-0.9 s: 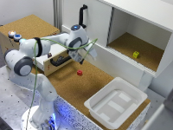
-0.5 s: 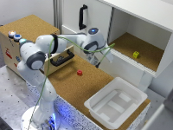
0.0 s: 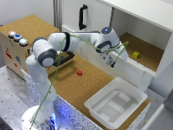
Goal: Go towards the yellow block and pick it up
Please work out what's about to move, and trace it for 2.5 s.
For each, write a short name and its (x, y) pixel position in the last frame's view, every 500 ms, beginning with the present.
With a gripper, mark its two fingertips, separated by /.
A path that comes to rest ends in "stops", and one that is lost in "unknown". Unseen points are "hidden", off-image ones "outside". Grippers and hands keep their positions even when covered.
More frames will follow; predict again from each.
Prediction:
yellow block: (136, 55) hidden hidden (135, 55) (134, 53) (132, 51)
gripper: (125, 58)/(119, 52) (135, 57)/(128, 52) (140, 56)/(132, 51) (140, 56)/(133, 52) (136, 53)/(133, 51) (134, 51)/(131, 49)

